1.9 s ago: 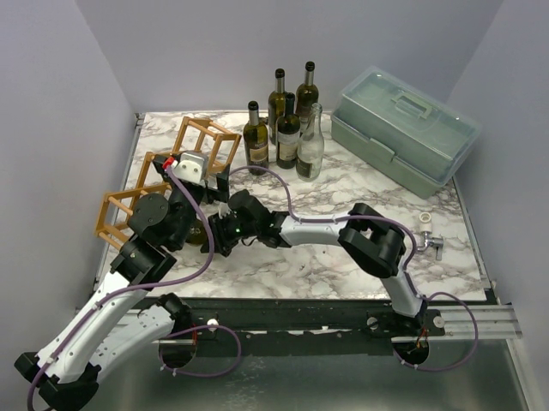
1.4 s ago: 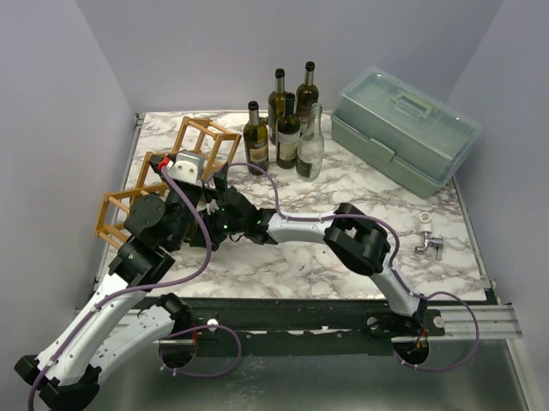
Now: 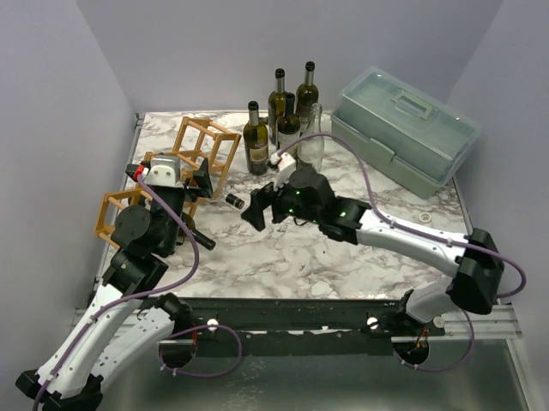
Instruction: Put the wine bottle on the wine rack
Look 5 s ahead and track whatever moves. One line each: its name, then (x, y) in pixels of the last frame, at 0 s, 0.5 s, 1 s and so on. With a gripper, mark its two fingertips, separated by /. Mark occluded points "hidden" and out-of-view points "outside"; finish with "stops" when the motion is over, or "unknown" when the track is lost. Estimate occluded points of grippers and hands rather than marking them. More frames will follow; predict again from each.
green wine bottle with brown label: (256, 144) (256, 144) (256, 144) (260, 150) (272, 165) (284, 179) (295, 196) (305, 216) (315, 231) (316, 234) (315, 222)
robot's left gripper: (165, 152)/(206, 157) (167, 152)/(208, 156) (170, 152)/(210, 156) (172, 152)/(212, 156) (171, 152)/(211, 156) (173, 152)/(212, 156) (204, 154)/(239, 165) (247, 169)/(274, 183) (292, 196)/(309, 219) (299, 200)/(313, 225) (308, 209)/(321, 235)
robot's right gripper: (243, 213)/(267, 197) (284, 163)/(312, 157) (253, 119)/(280, 113) (244, 114)/(264, 109) (247, 115)/(256, 112) (257, 128)/(264, 125) (297, 169)/(304, 166) (321, 179)/(327, 179) (330, 191)/(336, 192) (329, 190)/(335, 190) (337, 179)/(343, 181)

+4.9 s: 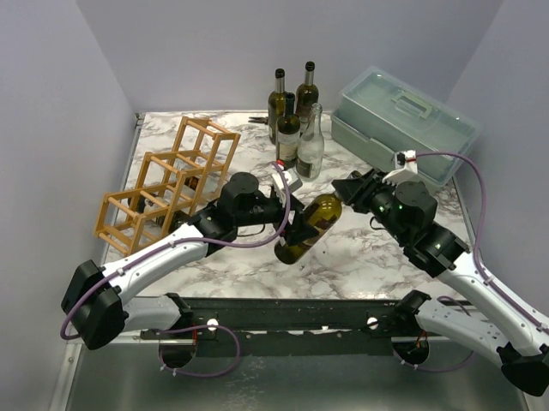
green wine bottle with brown label: (315, 223) (317, 218) (306, 218) (294, 219) (291, 230) (292, 244) (293, 247) (294, 247) (302, 245) (307, 238) (303, 230)
robot's left gripper: (305, 207)/(319, 231) (307, 212)/(322, 236) (303, 212)/(315, 235) (275, 210)/(284, 236) (277, 219)/(281, 246) (282, 231)/(282, 259) (283, 234)/(283, 262) (282, 235)/(281, 262) (286, 227)/(287, 261) (289, 224)/(292, 260) (268, 190)/(285, 225)
robot's right gripper: (336, 181)/(342, 183) (346, 177)/(351, 180) (342, 184)/(351, 187) (332, 202)/(360, 187) (330, 240)/(346, 212) (323, 257)/(332, 232) (323, 266)/(330, 244) (323, 265)/(324, 256) (329, 264)/(331, 255) (336, 255)/(339, 246) (335, 252)/(339, 244)

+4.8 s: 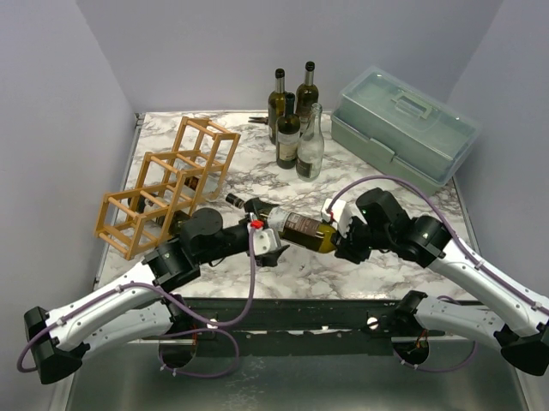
green wine bottle with brown label: (306, 232) (298, 227) (266, 219) (243, 216) (226, 217) (224, 215) (215, 209) (197, 198) (185, 190) (182, 188) (182, 187)
robot's left gripper: (280, 207)/(290, 244) (229, 161)/(260, 186) (204, 153)/(240, 168) (196, 152)/(233, 165) (193, 152)/(230, 164) (191, 152)/(229, 164) (189, 152)/(227, 163) (166, 152)/(206, 158) (145, 155)/(187, 154) stops
robot's right gripper: (336, 253)/(339, 244) (329, 251)/(333, 243) (292, 238)/(297, 231) (265, 240)/(270, 234) (250, 241)/(255, 235) (249, 240)/(254, 235) (240, 235)/(246, 229) (220, 223)/(225, 218) (209, 217)/(214, 212) (203, 214)/(209, 209) (202, 213)/(217, 199)

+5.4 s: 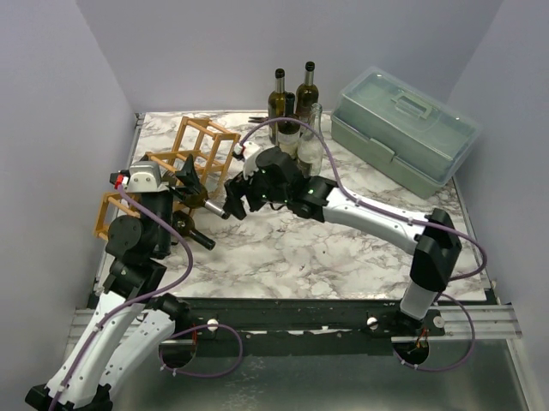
green wine bottle with white label: (288, 136) (288, 136) (288, 136) (287, 136) (287, 135) (285, 174) (298, 202) (304, 209) (302, 209) (306, 217) (309, 229)
robot's left gripper: (149, 154)/(190, 153) (155, 153)/(196, 152) (161, 153)/(201, 153) (163, 153)/(202, 153) (166, 152)/(205, 153) (185, 151)/(221, 156) (229, 159)/(259, 170) (282, 186)/(300, 210) (289, 206)/(305, 231) (283, 205)/(296, 229) (283, 219)/(290, 245)
robot's right gripper: (226, 206)/(244, 190) (271, 151)/(298, 143) (268, 103)/(299, 96) (273, 103)/(300, 97) (277, 105)/(286, 103) (270, 138)/(278, 135) (301, 172)/(309, 170) (312, 175)/(321, 176) (319, 173)/(326, 175) (319, 184)/(336, 183) (331, 209)/(355, 187)

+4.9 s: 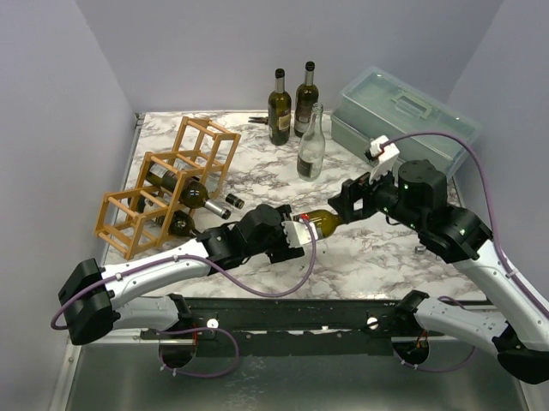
green wine bottle with white label: (310, 228) (305, 233) (306, 241) (307, 243) (309, 245) (310, 241) (305, 226) (282, 190) (268, 178) (256, 176) (243, 169)
robot's left gripper: (285, 218)/(292, 244) (283, 221)/(288, 247) (286, 229)/(288, 255) (286, 229)/(288, 255) (284, 231)/(285, 257) (288, 222)/(293, 256) (245, 167)/(272, 195) (194, 150)/(231, 161) (189, 150)/(226, 159) (186, 150)/(223, 159) (184, 150)/(221, 158)
robot's right gripper: (329, 200)/(356, 183) (343, 239)/(356, 209) (341, 254)/(345, 225) (335, 257)/(337, 234) (335, 256)/(335, 248) (341, 257)/(342, 247) (341, 247)/(344, 239) (309, 219)/(314, 213) (291, 204)/(297, 198) (280, 205)/(285, 199) (267, 196)/(272, 190)

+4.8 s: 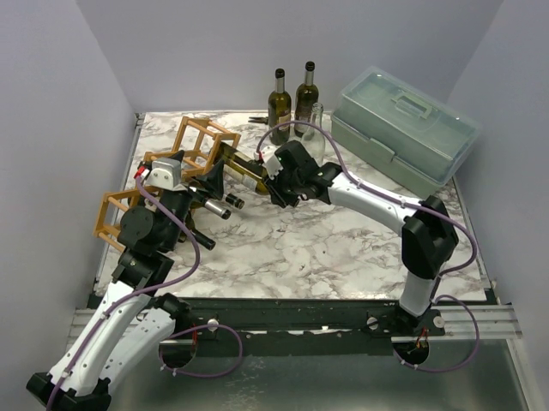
green wine bottle with white label: (250, 173) (234, 162) (218, 151) stops
robot's left gripper: (184, 150)/(222, 158) (178, 151)/(216, 157) (173, 152)/(211, 157) stops
robot's right gripper: (273, 201)/(278, 195) (259, 188)/(264, 182) (246, 180)/(251, 174) (241, 176)/(245, 170) (234, 178)/(248, 159) (242, 143)/(268, 125) (253, 103)/(285, 94) (262, 86)/(292, 82) (263, 84)/(289, 82) (270, 80)/(290, 80) (269, 84)/(276, 83)

